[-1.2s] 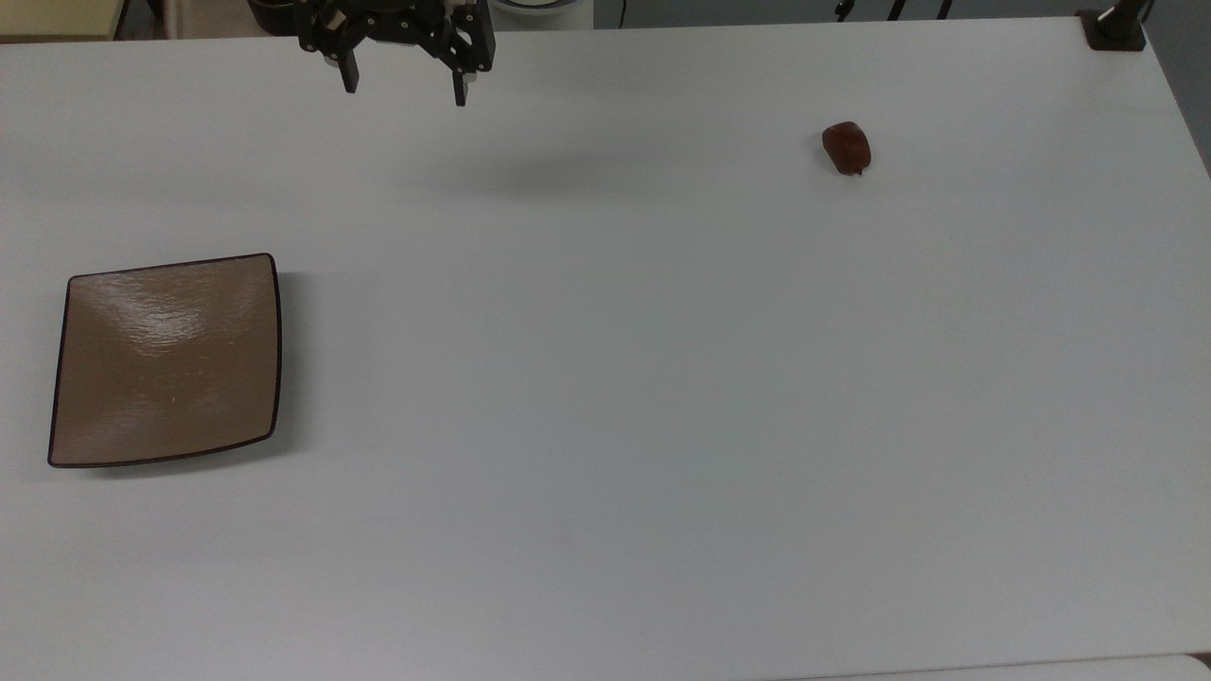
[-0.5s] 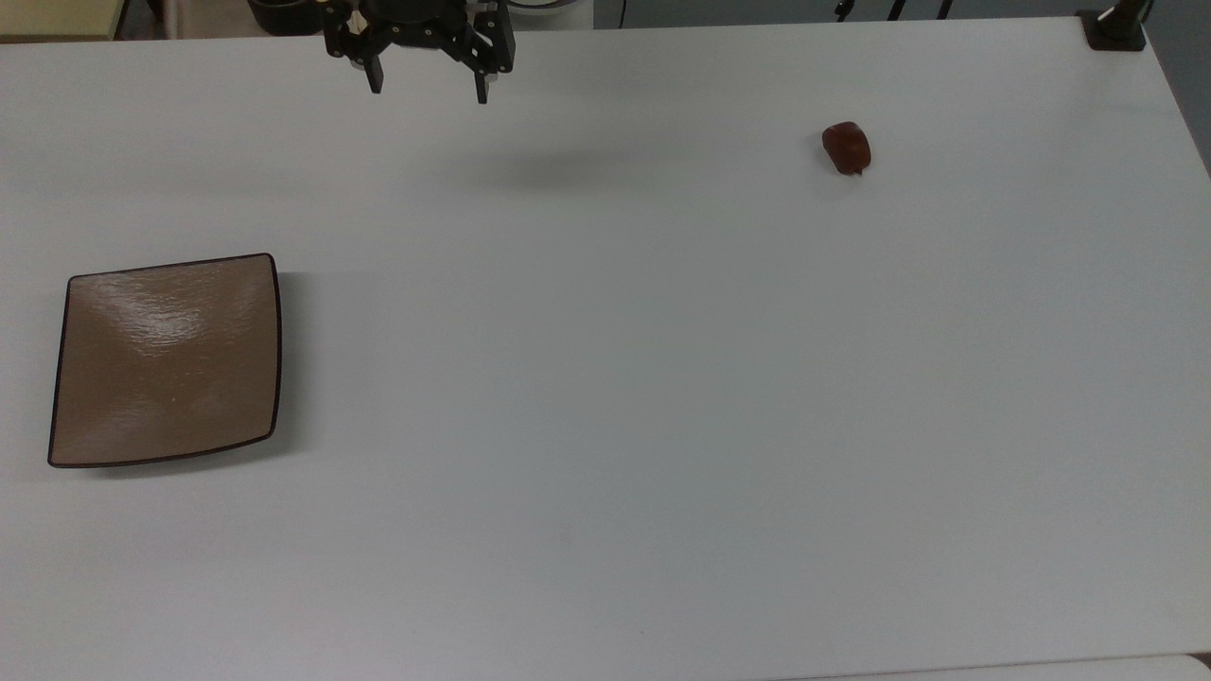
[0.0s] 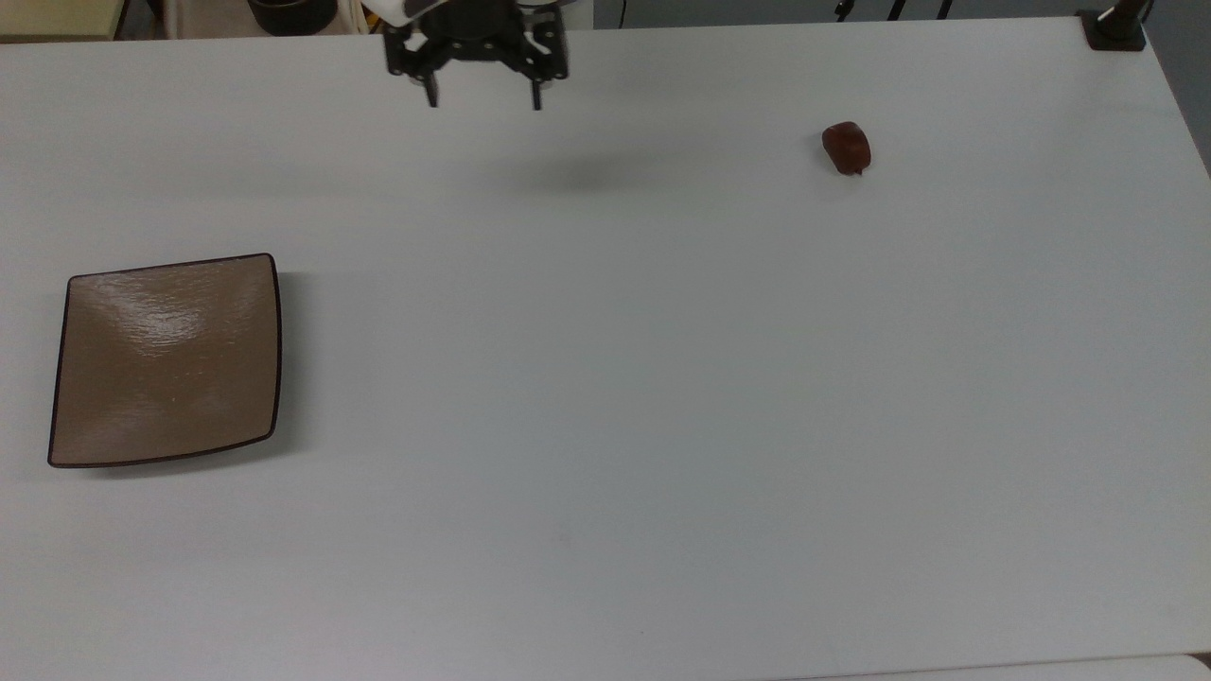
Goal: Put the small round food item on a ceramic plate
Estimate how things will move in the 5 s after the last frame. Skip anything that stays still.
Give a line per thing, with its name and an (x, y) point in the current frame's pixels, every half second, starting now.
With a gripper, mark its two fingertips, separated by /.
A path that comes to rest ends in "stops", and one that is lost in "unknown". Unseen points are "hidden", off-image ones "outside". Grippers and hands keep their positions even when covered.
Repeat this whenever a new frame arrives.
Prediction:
small reddish-brown food item: (846, 148) (846, 148) (846, 148) (846, 148) (846, 148) (845, 148) (844, 152) (832, 162) (723, 178) (552, 195) (334, 215)
gripper: (441, 101)/(535, 103) (608, 99)/(698, 80) (729, 95)/(809, 64) (794, 129)/(864, 94) (815, 159)/(880, 124) (812, 167)/(871, 133) (830, 161)/(849, 149) (833, 162)/(841, 157) (735, 174)/(741, 171) (543, 198)/(551, 197) (312, 211)/(322, 211)

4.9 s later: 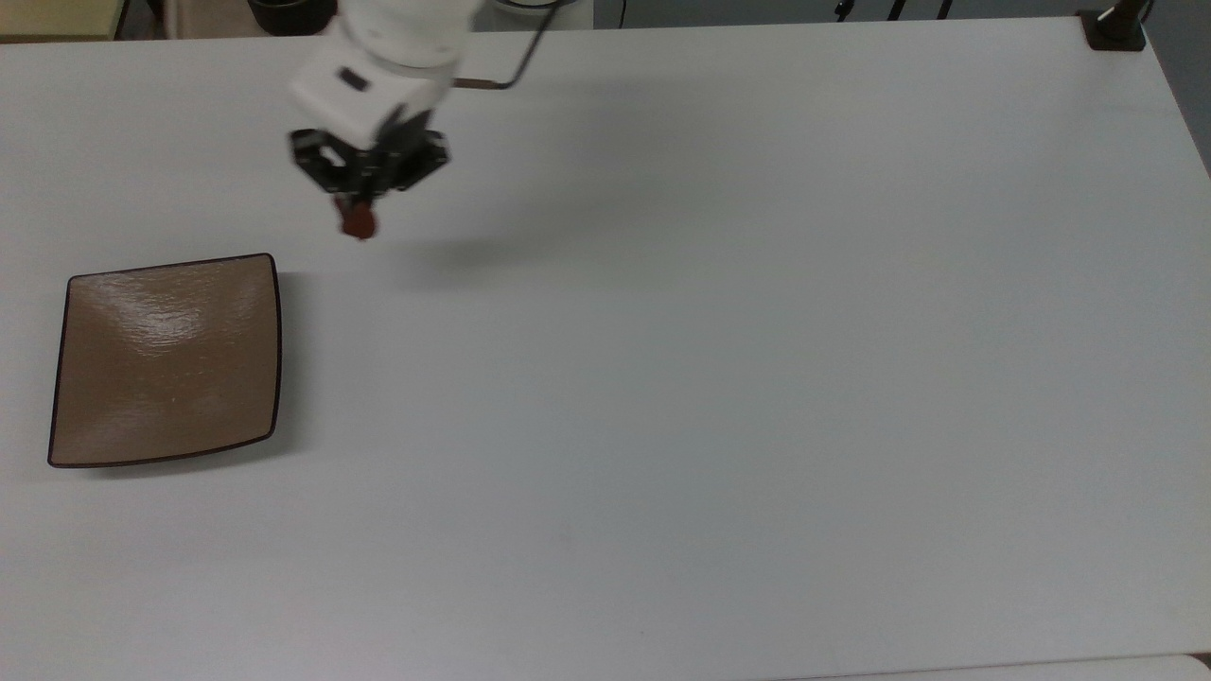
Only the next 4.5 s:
small reddish-brown food item: (356, 212) (152, 241) (145, 294) (173, 333) (190, 358) (178, 374) stops
gripper: (338, 210)/(348, 210) (145, 240)/(156, 241) (136, 289)/(146, 291) (157, 334)/(172, 340) (137, 324)/(212, 353) (133, 322)/(210, 352) (154, 256)/(235, 282) (242, 114)/(333, 132) (377, 74)/(475, 83) (408, 81)/(504, 89)

